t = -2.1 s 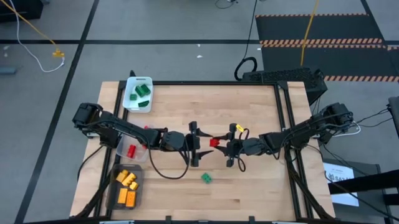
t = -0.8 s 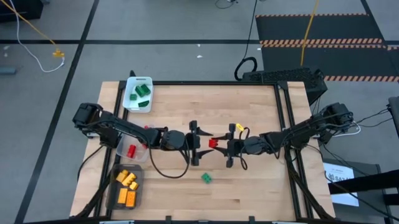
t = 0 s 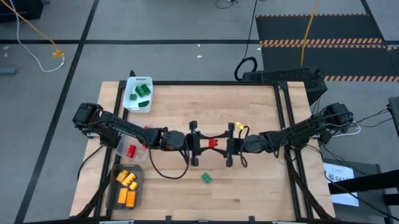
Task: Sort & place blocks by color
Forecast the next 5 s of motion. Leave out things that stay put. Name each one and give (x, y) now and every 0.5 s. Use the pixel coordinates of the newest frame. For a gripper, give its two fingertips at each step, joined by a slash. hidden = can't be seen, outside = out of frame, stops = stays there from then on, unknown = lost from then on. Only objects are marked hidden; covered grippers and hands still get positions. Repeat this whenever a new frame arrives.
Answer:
small red block: (213, 142) (188, 124) hidden hidden hidden (149, 134) stops
robot's left gripper: (213, 140)/(213, 146) (191, 120)/(193, 126) (150, 115)/(155, 119) (140, 118)/(147, 121) (139, 118)/(151, 123) (186, 135)/(188, 148) (200, 160)/(197, 171) (207, 169)/(202, 179) (208, 174)/(202, 183) (211, 174)/(205, 183) (210, 168)/(206, 175)
robot's right gripper: (210, 147)/(211, 137) (212, 144)/(214, 131) (212, 144)/(214, 131) (212, 144)/(214, 131) (212, 144)/(214, 131) (213, 146)/(215, 133) (219, 149)/(221, 136) (228, 138)/(231, 124) (228, 141)/(231, 128) stops

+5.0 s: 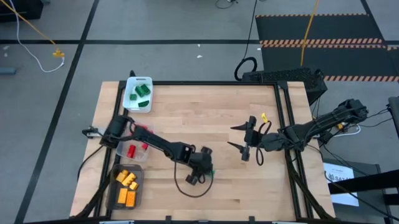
robot's left gripper: (210, 168)/(206, 175) (204, 149)/(204, 151) (213, 159)/(209, 170) (217, 162)/(211, 173) (216, 164)/(211, 173) (215, 165)/(211, 171) (212, 162)/(209, 168) (205, 139)/(205, 145) (169, 91)/(173, 96) (140, 81)/(146, 84) (133, 84)/(139, 88)

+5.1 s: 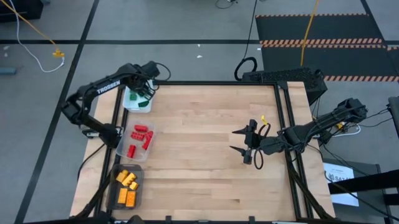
robot's left gripper: (134, 86)/(140, 90) (134, 86)/(143, 94) (162, 89)/(170, 99) (166, 122)/(172, 134) (150, 129)/(155, 140) (154, 122)/(160, 133) (178, 121)/(183, 134) (193, 120)/(193, 121) (169, 125)/(169, 125) (158, 131)/(158, 131) (155, 133)/(155, 133)
robot's right gripper: (230, 145)/(232, 132) (230, 145)/(232, 132) (230, 145)/(232, 132) (230, 145)/(232, 132) (230, 145)/(232, 132) (230, 145)/(232, 132) (229, 145)/(231, 132) (228, 135)/(230, 127) (243, 132)/(243, 131) (246, 130)/(246, 130) (249, 132)/(249, 132)

